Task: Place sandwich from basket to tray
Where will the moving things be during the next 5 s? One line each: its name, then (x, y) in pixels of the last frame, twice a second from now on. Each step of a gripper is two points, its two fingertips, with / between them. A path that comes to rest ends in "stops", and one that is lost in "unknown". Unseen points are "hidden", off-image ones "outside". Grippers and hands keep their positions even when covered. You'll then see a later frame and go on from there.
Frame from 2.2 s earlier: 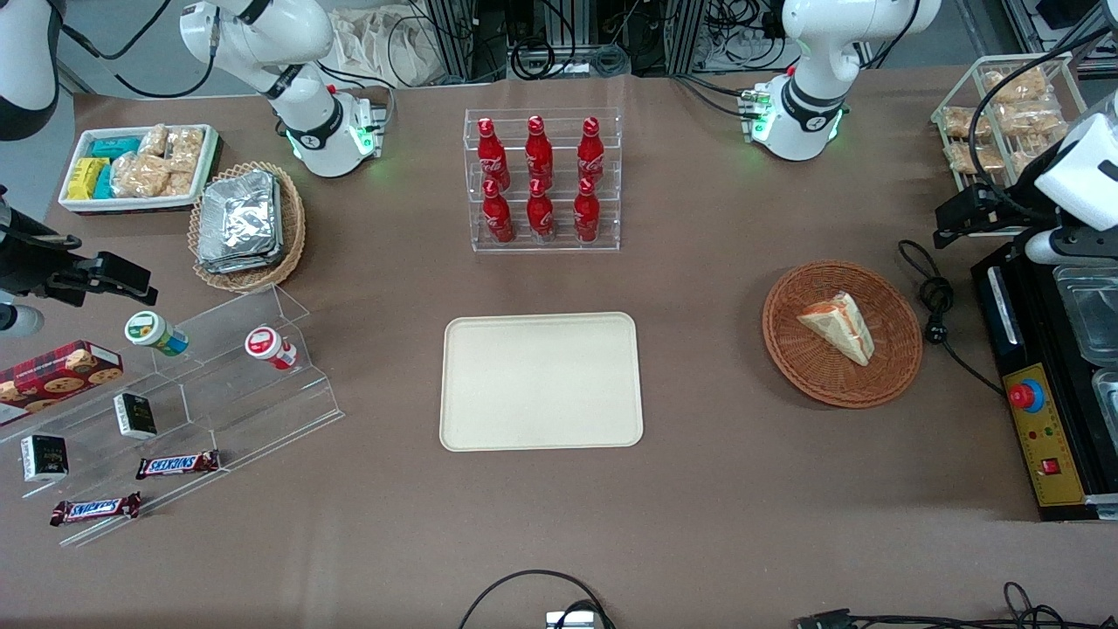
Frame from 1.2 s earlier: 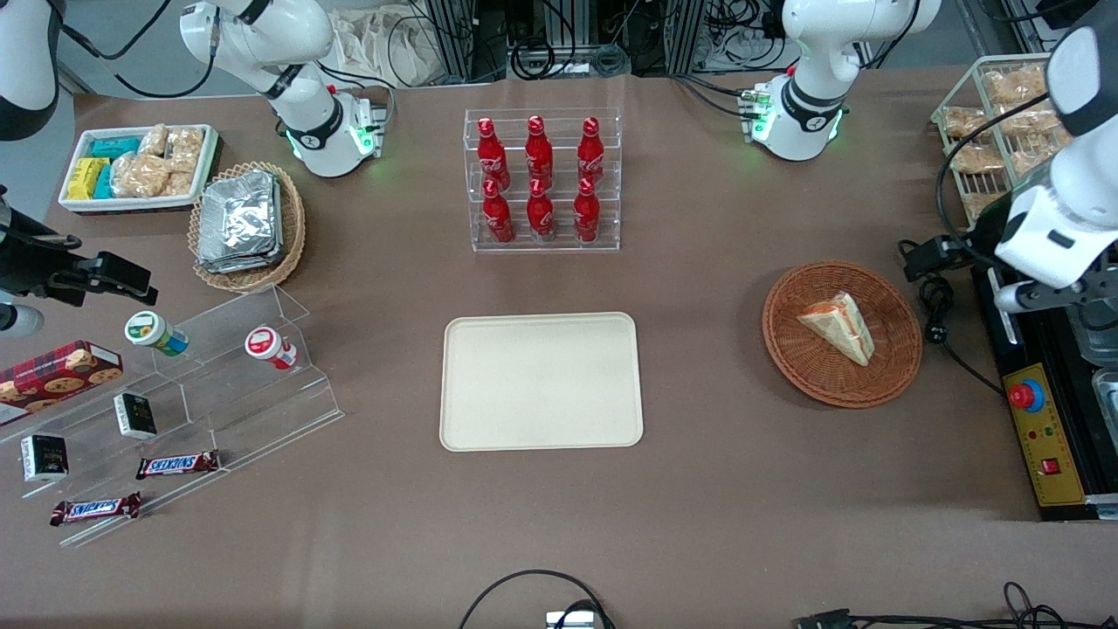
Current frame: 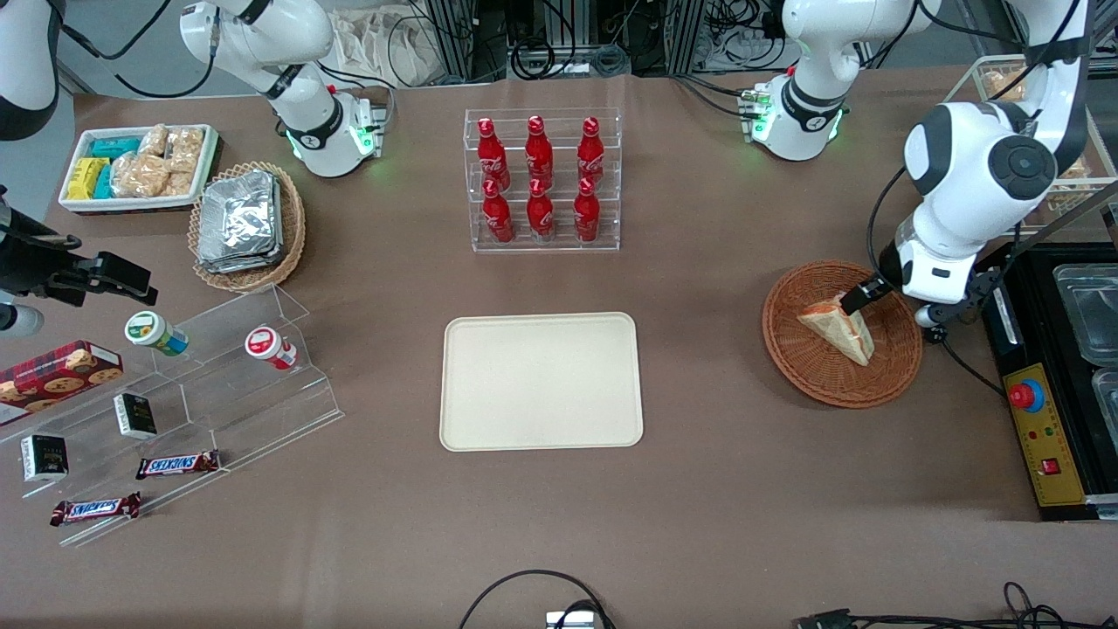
wrapped triangular sandwich: (840, 325) (840, 325) (840, 325) (840, 325) (841, 326) (845, 329) (848, 333) (850, 336) (825, 339) (779, 344) (730, 352)
gripper: (848, 310)/(887, 286) (836, 315)/(872, 291) (827, 322)/(862, 299) (822, 325)/(856, 303) (821, 329)/(849, 310) (826, 327)/(840, 317) (834, 323)/(851, 315) (843, 317)/(864, 315) (820, 316)/(843, 319) (774, 310)/(795, 316) (723, 317)/(744, 322)

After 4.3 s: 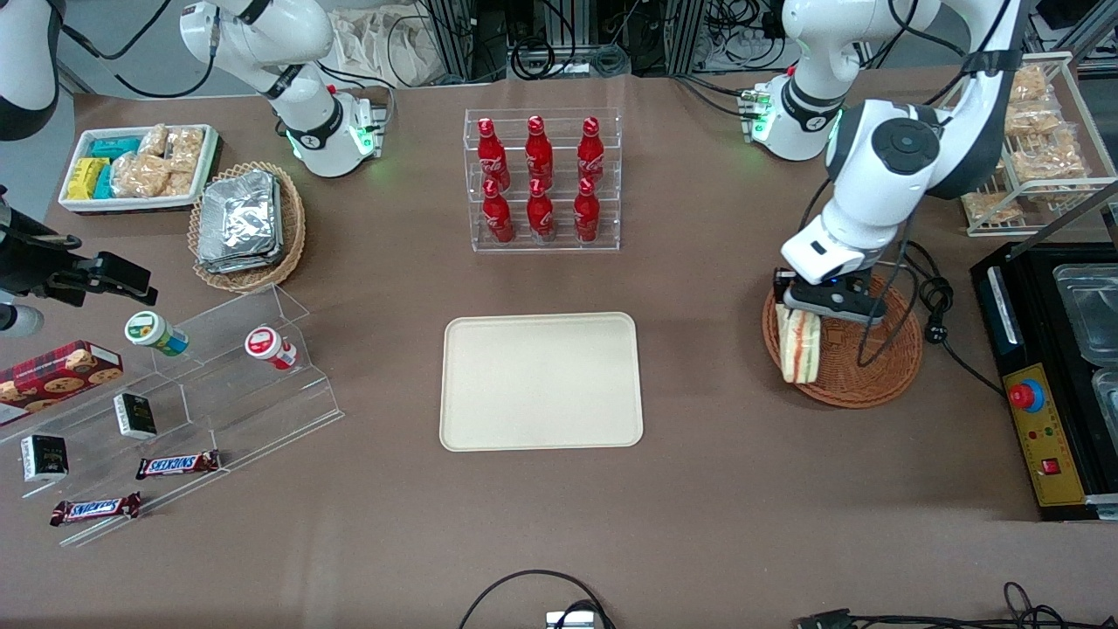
wrapped triangular sandwich: (800, 341) (751, 349) (701, 357) (658, 363) (634, 369) (621, 374) (601, 365) stops
gripper: (791, 316)/(812, 321) (749, 312)/(771, 317) (691, 324)/(712, 329) (644, 332)/(664, 335) (622, 339)/(642, 343) (612, 350)/(630, 353) (595, 343)/(613, 347) (593, 343)/(611, 348) (591, 342)/(611, 346) (585, 343)/(620, 349) (578, 351)/(624, 357)

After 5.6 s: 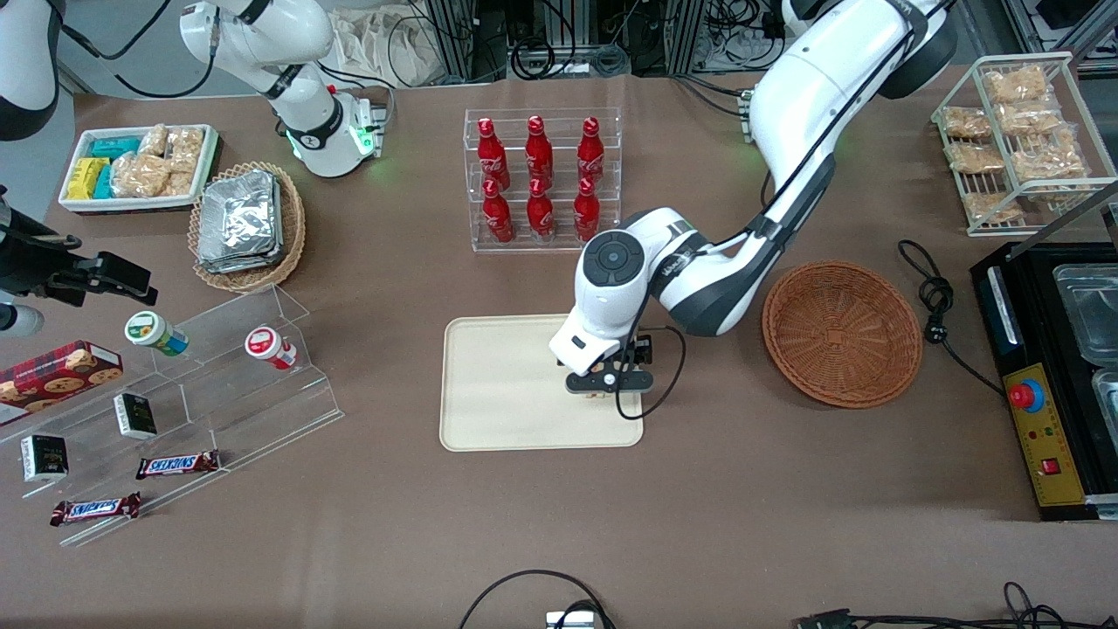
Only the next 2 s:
gripper: (578, 369)/(629, 368) (626, 389)/(682, 377) (713, 397)/(771, 374) (756, 400)/(815, 375) (840, 368)/(905, 350)

